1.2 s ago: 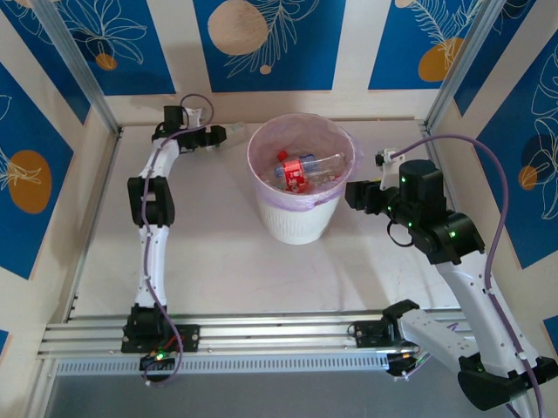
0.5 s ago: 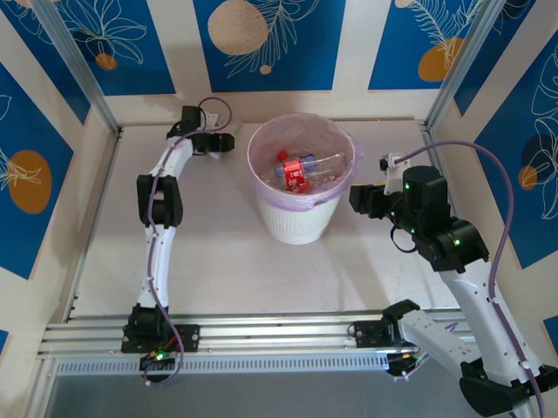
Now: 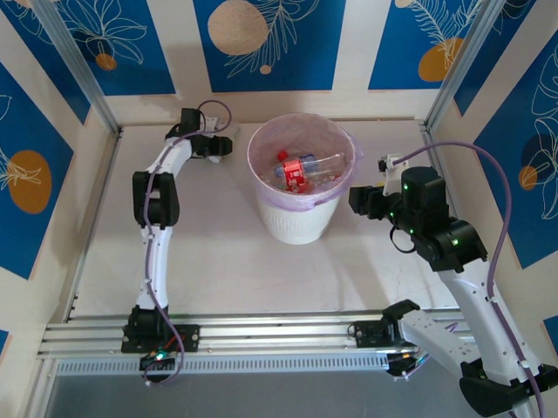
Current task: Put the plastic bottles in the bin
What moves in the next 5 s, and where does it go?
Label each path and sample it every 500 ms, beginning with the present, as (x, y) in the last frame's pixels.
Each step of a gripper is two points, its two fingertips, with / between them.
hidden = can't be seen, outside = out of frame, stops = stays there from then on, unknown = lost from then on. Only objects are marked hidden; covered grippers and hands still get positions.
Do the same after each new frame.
clear bottle with green label: (224, 138) (217, 135) (220, 138) (228, 144) (231, 148) (241, 143) (289, 112) (308, 125) (303, 151) (299, 159) (299, 168)
robot's left gripper: (220, 146)/(232, 145) (216, 139)/(227, 136) (219, 152)/(231, 150) (223, 154)/(235, 156) (226, 159)/(239, 162) (220, 159)/(243, 165) (214, 165)/(239, 172) (235, 161)/(254, 162) (243, 158)/(257, 157) stops
robot's right gripper: (363, 181)/(387, 181) (364, 176)/(390, 177) (341, 146)/(368, 148) (260, 129)/(288, 128) (223, 124)/(247, 124) (223, 124)/(240, 124) (267, 74)/(284, 74) (313, 101)/(331, 101) (291, 132)/(308, 131) (282, 136)/(305, 135) (298, 129)/(324, 126)

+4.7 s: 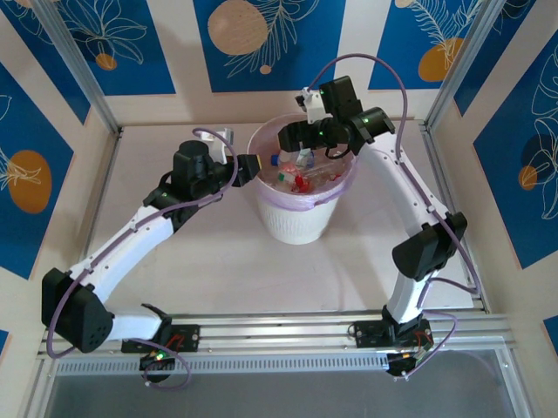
clear bottle with green label: (299, 160) (298, 172) (297, 172) (296, 173) (296, 168) (297, 162) stops
cola bottle with red label: (313, 178) (314, 172) (314, 170) (314, 170) (312, 164) (312, 157) stops
clear bottle with blue cap: (303, 161) (303, 161) (303, 161) (303, 161) (305, 148) (305, 143) stops
robot's left gripper: (245, 155)/(258, 155) (245, 155)/(258, 155) (241, 154)/(255, 154) (240, 153)/(254, 153) (240, 152)/(254, 153) (202, 148)/(227, 150) (153, 204)/(187, 199) (157, 199)/(189, 196) stops
robot's right gripper: (289, 134)/(313, 131) (302, 128)/(326, 126) (324, 120)/(345, 118) (311, 160)/(320, 158) (298, 144)/(307, 143) (354, 124)/(370, 126) (374, 189)/(401, 201) (366, 200)/(395, 209) (363, 188)/(392, 194) (368, 192)/(396, 198) (366, 192)/(394, 197)

